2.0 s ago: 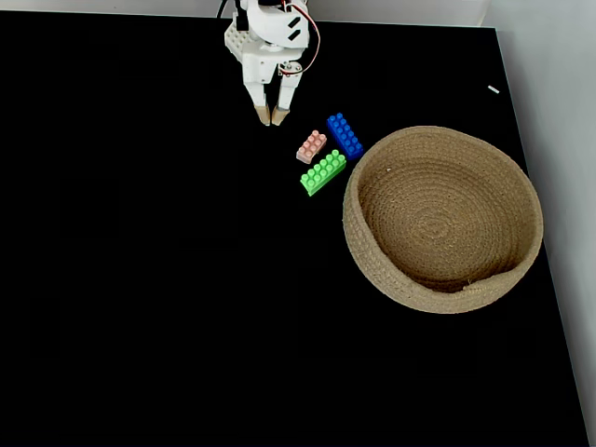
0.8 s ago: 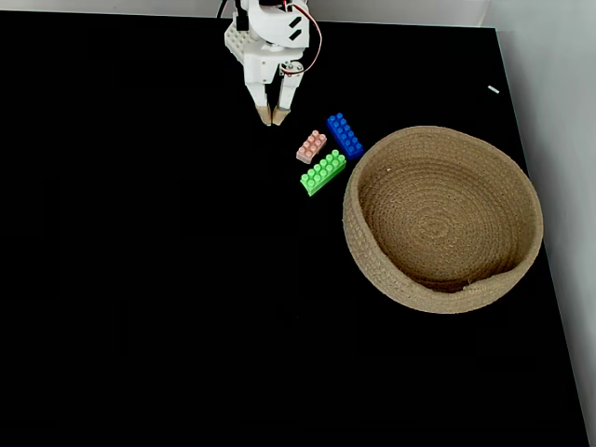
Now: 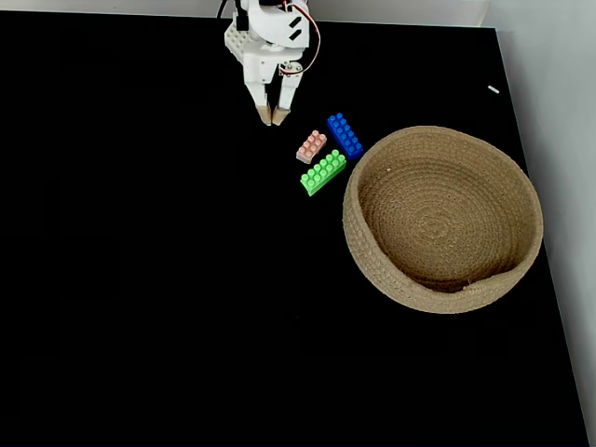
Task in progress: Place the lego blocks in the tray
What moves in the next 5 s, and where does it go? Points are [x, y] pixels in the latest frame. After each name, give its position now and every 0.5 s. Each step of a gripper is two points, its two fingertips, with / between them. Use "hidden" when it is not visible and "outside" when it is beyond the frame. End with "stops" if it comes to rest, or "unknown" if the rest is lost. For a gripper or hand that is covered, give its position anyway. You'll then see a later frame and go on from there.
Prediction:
pink lego block: [311, 146] [311, 146] [311, 146] [311, 146] [311, 146] [311, 146] [311, 146] [308, 143] [300, 136] [369, 126] [410, 227]
white robot gripper: [268, 124]/[276, 124] [286, 112]/[305, 115] [292, 110]/[327, 121] [290, 117]/[331, 135] [290, 123]/[330, 142] [289, 130]/[328, 150] [290, 136]/[326, 155] [293, 136]/[321, 152] [293, 133]/[312, 147] [358, 126]/[385, 132] [396, 177]/[472, 174]

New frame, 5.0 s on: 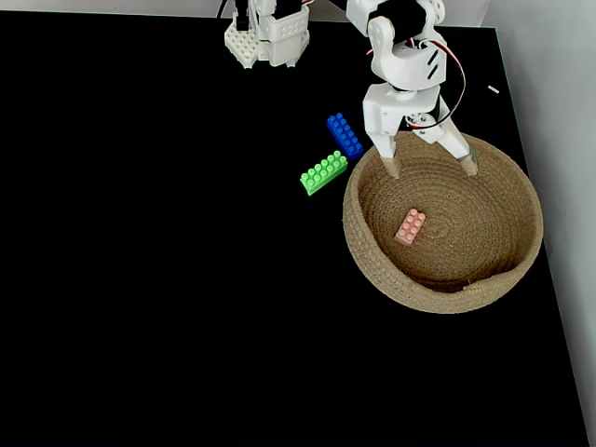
green lego block: [324, 173] [324, 173] [324, 173] [323, 172] [321, 171] [319, 170] [319, 153] [411, 161] [456, 231] stops
white robot gripper: [396, 177]/[472, 174] [342, 163]/[400, 175] [288, 149]/[327, 177] [285, 150]/[317, 179] [294, 155]/[322, 181] [303, 159]/[328, 183] [311, 149]/[329, 168] [397, 168]/[427, 172] [393, 167]/[462, 168] [343, 119]/[402, 105] [318, 136]/[367, 117]

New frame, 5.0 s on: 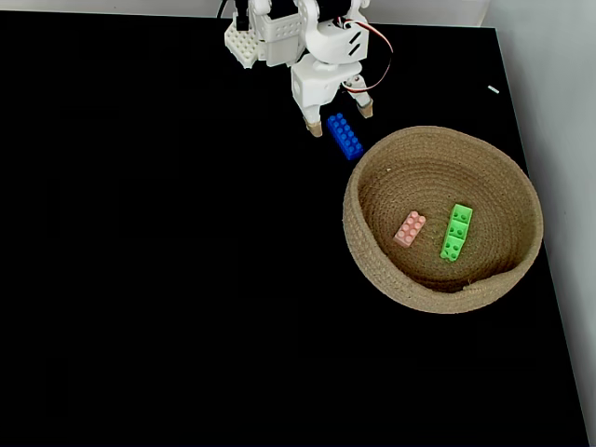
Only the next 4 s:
blue lego block: [345, 137] [345, 137] [338, 142] [364, 127] [413, 160] [405, 183] stops
white robot gripper: [318, 136]/[367, 117] [325, 144]/[370, 126] [328, 153]/[352, 148] [353, 138]/[379, 133] [399, 170]/[427, 171] [393, 161]/[453, 159] [322, 131]/[331, 131] [274, 143]/[282, 142] [251, 128]/[259, 128]

